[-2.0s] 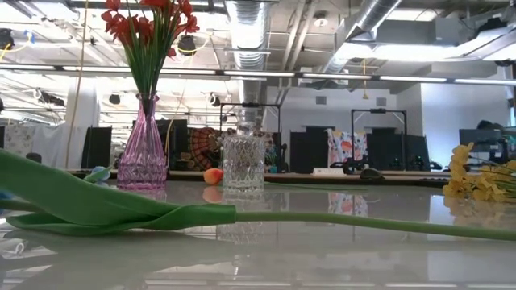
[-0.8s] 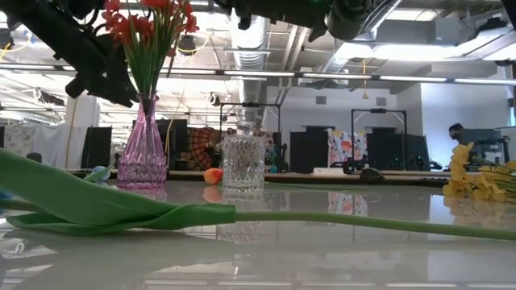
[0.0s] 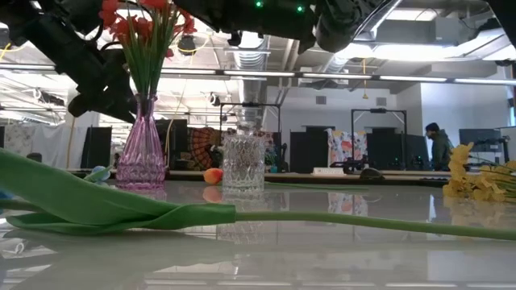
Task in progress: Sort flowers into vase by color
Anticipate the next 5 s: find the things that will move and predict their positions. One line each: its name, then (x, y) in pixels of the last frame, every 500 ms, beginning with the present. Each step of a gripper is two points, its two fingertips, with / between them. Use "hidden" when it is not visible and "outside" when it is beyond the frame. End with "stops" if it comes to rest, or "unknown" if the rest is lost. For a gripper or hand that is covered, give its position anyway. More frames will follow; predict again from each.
pink glass vase: (141, 147) (139, 147) (153, 147) (159, 148) stops
red flower bunch: (146, 50) (143, 52) (152, 52) (158, 52) (161, 53) stops
orange tulip: (270, 182) (270, 182) (270, 182) (270, 182) (270, 182) (270, 182) (270, 182) (273, 157) (289, 63) hidden hidden
orange tulip: (164, 19) (154, 39) (161, 55) (169, 62) (173, 65) stops
robot's left gripper: (136, 120)/(142, 115) (136, 128)/(142, 123) (141, 133)/(148, 128) (141, 133)/(147, 128) (141, 133)/(147, 128) (142, 132)/(148, 127) (138, 122)/(144, 117) (118, 78)/(124, 73) (114, 70)/(119, 65) (130, 115)/(137, 109) (133, 137)/(139, 133)
robot's right gripper: (175, 1)/(175, 1) (172, 12)/(172, 13) (162, 43)/(163, 43) (162, 74)/(164, 75) (186, 53)/(192, 63) (269, 124)/(271, 130) (280, 193)/(283, 190) (288, 171)/(289, 171) (269, 35)/(269, 35) outside outside

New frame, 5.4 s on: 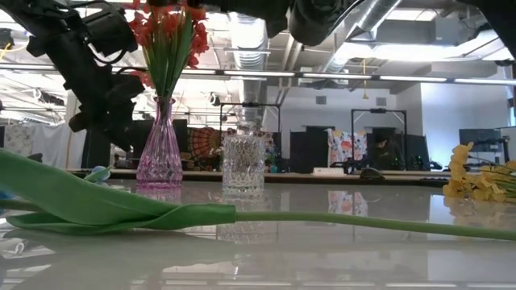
pink glass vase: (160, 148) (164, 148) (182, 150) (194, 150) (205, 151) (203, 150) (194, 149) (202, 149) (205, 149) (201, 149) (187, 149)
red flower bunch: (165, 56) (167, 58) (185, 68) (195, 70) (206, 73) (206, 69) (198, 59) (202, 58) (207, 58) (205, 58) (196, 60)
orange tulip: (179, 16) (181, 24) (192, 34) (200, 37) (208, 40) (210, 31) (206, 12) (207, 9) (208, 8) (209, 13) (204, 10)
orange tulip: (177, 66) (180, 69) (196, 77) (207, 80) (218, 82) (218, 81) (212, 75) (217, 73) (220, 72) (217, 75) (205, 78)
robot's left gripper: (130, 149)/(137, 146) (130, 149)/(138, 146) (129, 150)/(136, 146) (124, 152)/(131, 149) (124, 152)/(131, 149) (125, 152)/(131, 149) (158, 121)/(155, 112) (186, 134)/(184, 121) (213, 128)/(214, 118) (212, 131)/(213, 129) (185, 129)/(186, 127)
robot's right gripper: outside outside (154, 16)/(154, 16) (176, 17)/(176, 17) (175, 43)/(175, 43) (182, 17)/(182, 17) (184, 10)/(184, 10) (180, 8)/(180, 8) (179, 5)/(179, 5) (184, 12)/(184, 12) outside

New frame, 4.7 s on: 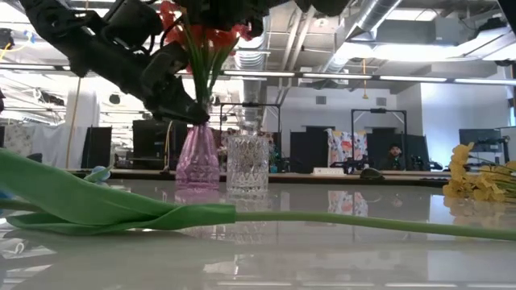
pink glass vase: (198, 149) (180, 150) (177, 150) (177, 150) (176, 150) (176, 149) (176, 149) (176, 148) (178, 145) (183, 141) (190, 138)
red flower bunch: (203, 58) (192, 61) (189, 62) (189, 62) (190, 62) (190, 61) (190, 62) (190, 62) (189, 56) (189, 52) (190, 48)
orange tulip: (209, 16) (201, 5) hidden hidden hidden (185, 6) (184, 19) (186, 22) (191, 14) hidden hidden
orange tulip: (214, 76) (198, 80) (195, 81) (195, 81) (196, 81) (196, 81) (196, 83) (195, 83) (195, 79) (196, 74) (198, 68)
robot's left gripper: (202, 132)/(203, 130) (184, 128)/(185, 126) (182, 130)/(184, 128) (182, 130)/(183, 127) (182, 130)/(183, 126) (182, 130)/(183, 127) (189, 122)/(190, 119) (189, 120)/(190, 118) (190, 117)/(191, 114) stops
robot's right gripper: (186, 19)/(186, 19) outside outside outside outside outside (176, 5)/(176, 5) (177, 39)/(177, 39) (192, 15)/(192, 15) (189, 14)/(189, 14) outside

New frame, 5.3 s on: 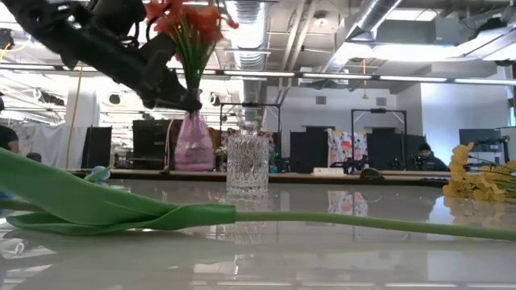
pink glass vase: (193, 135) (186, 147) (183, 151) stops
red flower bunch: (190, 46) (184, 57) (181, 61) stops
orange tulip: (199, 64) (196, 78) (195, 82) stops
robot's left gripper: (199, 109)/(201, 107) (190, 126)/(193, 124) (179, 126)/(183, 122) (133, 111)/(131, 100) outside outside outside outside outside outside outside

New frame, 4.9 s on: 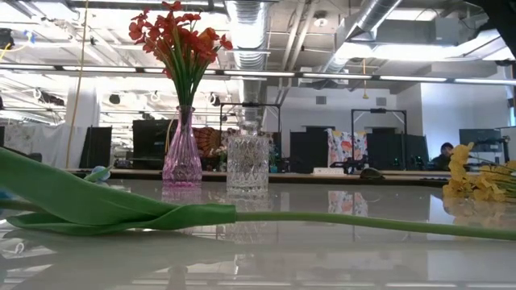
robot's left gripper: outside outside outside outside outside (121, 108)/(117, 103) (145, 110)/(145, 105) (151, 129)/(150, 126) (161, 138)/(163, 135) (183, 137)/(187, 136) (192, 141)/(199, 140)
robot's right gripper: outside outside outside outside outside outside outside outside (208, 14)/(208, 14) (199, 37)/(199, 37) (195, 48)/(195, 48)

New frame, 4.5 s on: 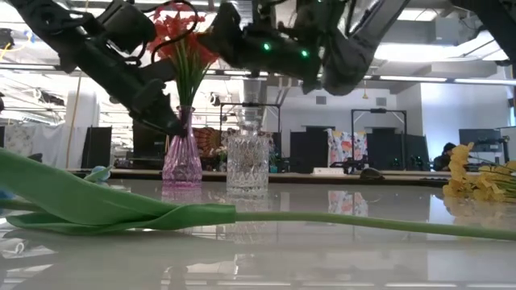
pink glass vase: (183, 151) (188, 151) (193, 151) (193, 151) (195, 151) (195, 150) (194, 148) (198, 143) (182, 138) (170, 136) (172, 132)
red flower bunch: (183, 61) (188, 63) (193, 64) (194, 64) (195, 64) (193, 63) (191, 60) (191, 55) (201, 56) (223, 72) (227, 73)
orange tulip: (203, 32) (207, 38) (210, 43) (212, 46) (213, 49) (213, 48) (213, 44) (214, 38) (206, 42) (199, 46) (202, 36)
orange tulip: (195, 82) (200, 84) (204, 85) (205, 85) (206, 85) (205, 84) (203, 81) (202, 76) (204, 77) (217, 87) (220, 85)
robot's left gripper: (183, 137)/(187, 136) (192, 141)/(199, 140) (199, 138)/(208, 139) (202, 137)/(206, 137) (200, 143)/(204, 143) (204, 139)/(208, 137) (203, 129)/(207, 127) (207, 124)/(211, 120) (198, 115)/(202, 112) (197, 111)/(200, 109) (194, 114)/(197, 112)
robot's right gripper: (199, 37)/(199, 37) (195, 48)/(195, 48) (199, 54)/(200, 54) (201, 56)/(202, 56) (201, 62)/(202, 62) (200, 58)/(201, 58) (202, 58)/(202, 59) (203, 49)/(203, 49) (196, 58)/(196, 58) (192, 66)/(192, 67) (211, 30)/(211, 30)

